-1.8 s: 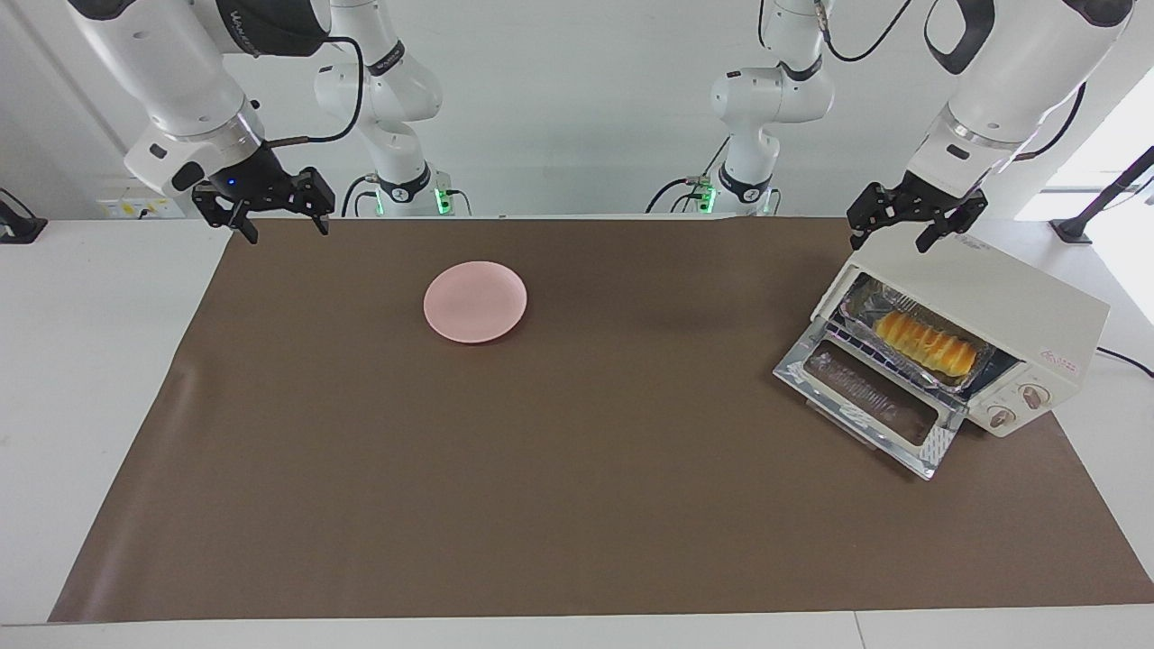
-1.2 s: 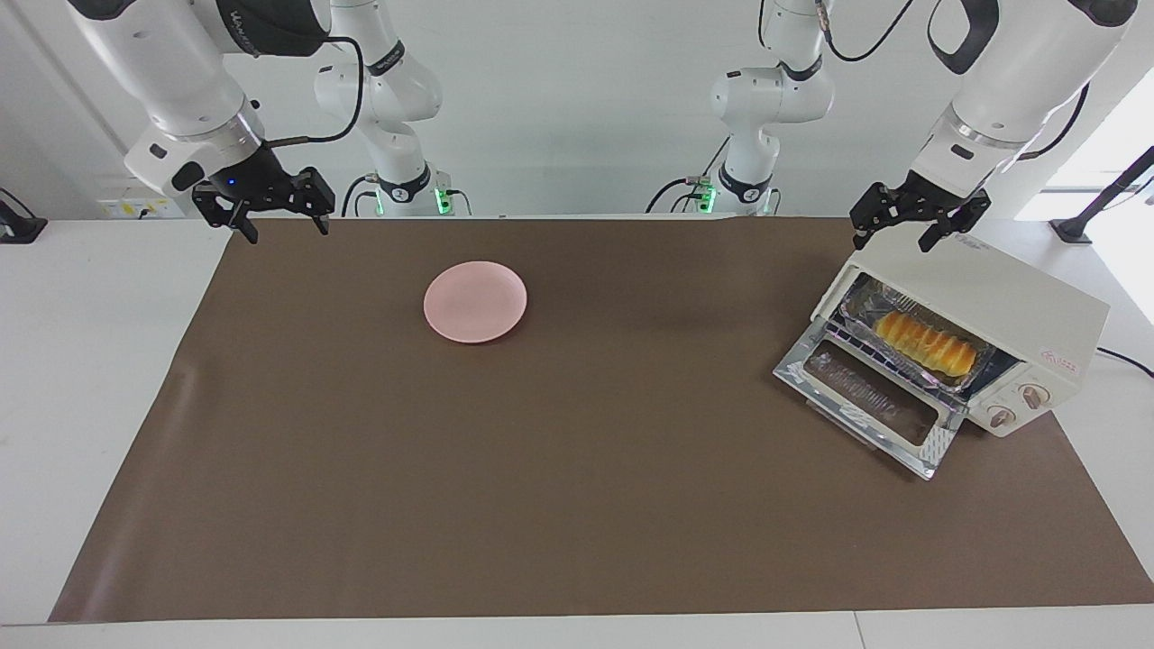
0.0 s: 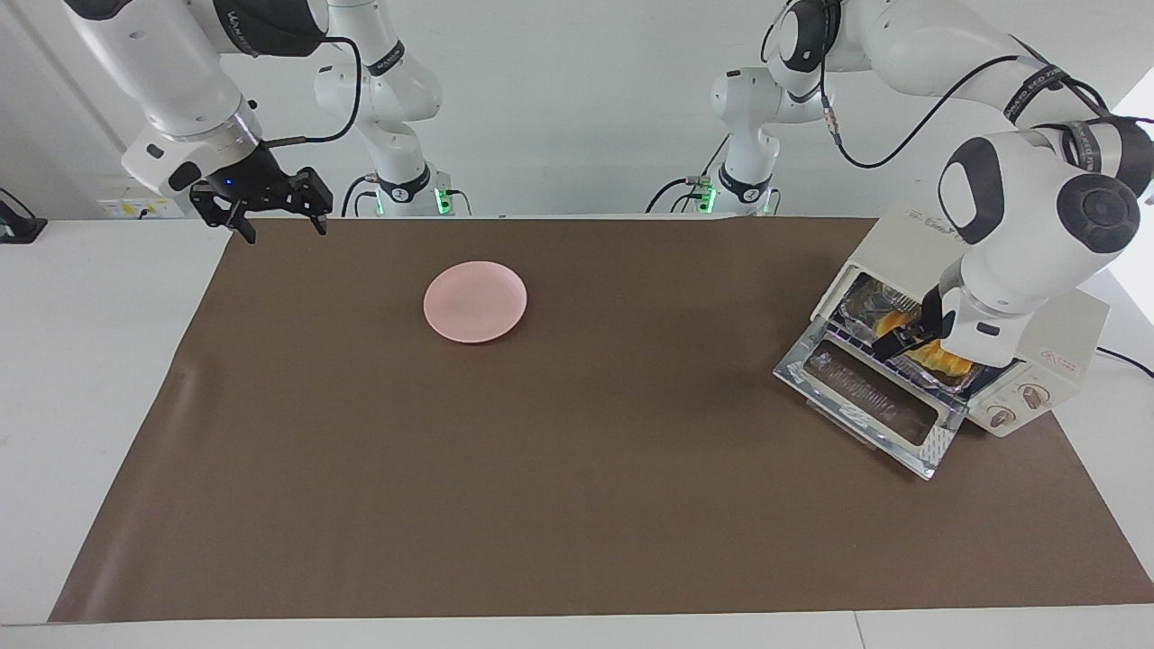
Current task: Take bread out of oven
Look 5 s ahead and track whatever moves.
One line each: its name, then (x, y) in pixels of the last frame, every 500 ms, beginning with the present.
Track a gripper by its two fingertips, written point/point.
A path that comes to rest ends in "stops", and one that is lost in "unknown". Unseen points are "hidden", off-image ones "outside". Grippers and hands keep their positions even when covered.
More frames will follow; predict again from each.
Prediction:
golden ridged bread loaf: (925, 343) (925, 343) (925, 343) (923, 359) (883, 381) (763, 399) (638, 388) (616, 389) stops
aluminium foil tray: (916, 339) (916, 339) (916, 339) (913, 355) (874, 376) (758, 388) (636, 374) (610, 374) stops
robot's left gripper: (886, 358)/(937, 334) (868, 374)/(911, 347) (858, 368)/(900, 342) (850, 365)/(873, 351) (854, 371)/(855, 371) (692, 377)/(693, 377) (591, 366)/(591, 366) (562, 366)/(587, 364) (675, 367)/(728, 350) (866, 289)/(919, 274) (894, 245)/(947, 238)
robot's right gripper: (256, 237)/(321, 229) (255, 237)/(320, 229) (255, 237)/(320, 229) (255, 237)/(320, 229) (252, 237)/(318, 229) (245, 236)/(310, 230) (238, 236)/(302, 231) (238, 235)/(302, 230) (248, 240)/(313, 237) (375, 294)/(435, 296) (506, 336)/(559, 340)

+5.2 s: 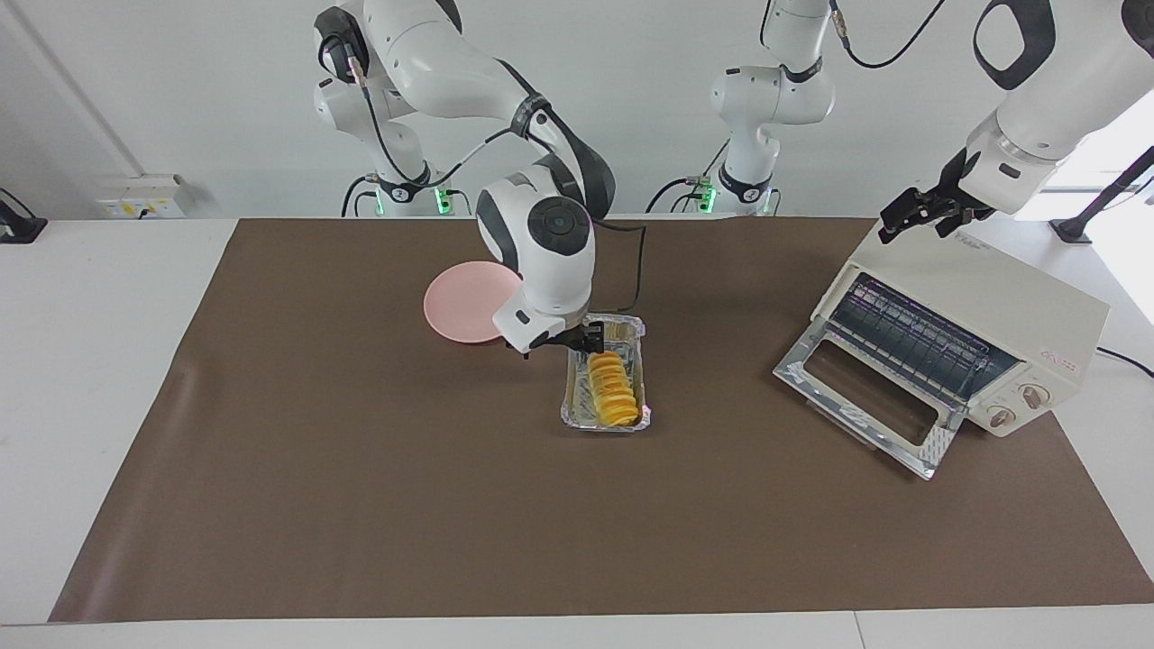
golden ridged bread loaf: (613, 389) (613, 389) (613, 389) (612, 388) (581, 392) (506, 411) (456, 422) stops
aluminium foil tray: (606, 373) (606, 373) (606, 373) (604, 372) (575, 376) (497, 395) (447, 408) stops
robot's right gripper: (528, 355)/(580, 359) (536, 386)/(585, 389) (541, 388)/(574, 389) (567, 383)/(567, 383) (541, 377)/(542, 377) (453, 401)/(454, 401) (405, 420)/(406, 419) (394, 419)/(412, 416) (405, 405)/(459, 398) (430, 411)/(482, 406) (421, 413)/(474, 408)

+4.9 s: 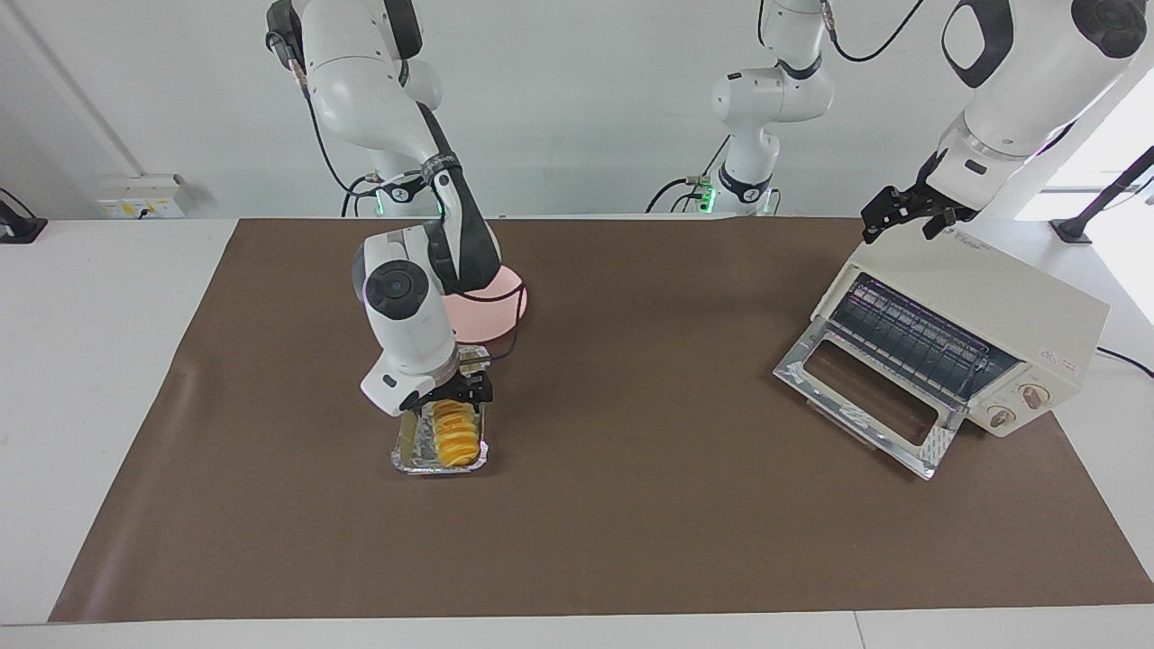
golden ridged bread loaf: (454, 425) (454, 426) (453, 427) (449, 422) (433, 384) (447, 355) (463, 327) (478, 299) stops
robot's right gripper: (421, 413)/(474, 408) (421, 414)/(473, 409) (436, 418)/(462, 415) (443, 411)/(449, 410) (428, 369)/(434, 369) (449, 300)/(454, 300) (476, 284)/(481, 284) (476, 284)/(480, 284) (477, 285)/(485, 284) (463, 291)/(481, 290) (455, 289)/(491, 287)

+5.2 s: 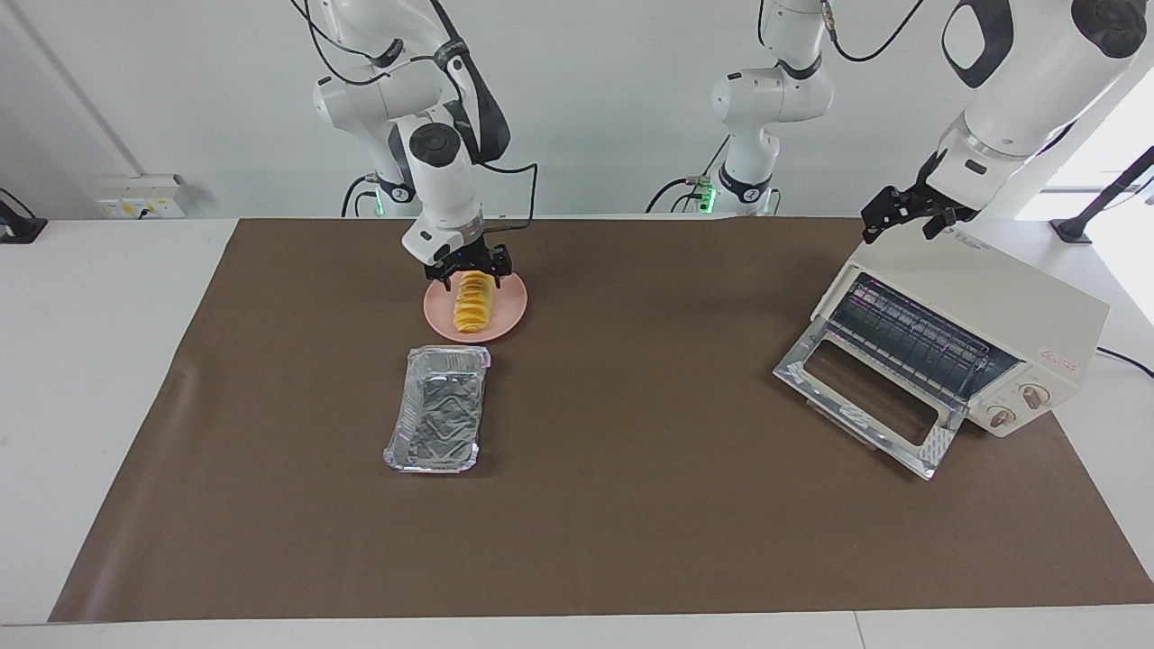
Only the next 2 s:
robot's right gripper: (451, 288)/(496, 285) (413, 284)/(464, 280) (315, 243)/(375, 236) (280, 208)/(346, 202) (278, 233)/(341, 229)

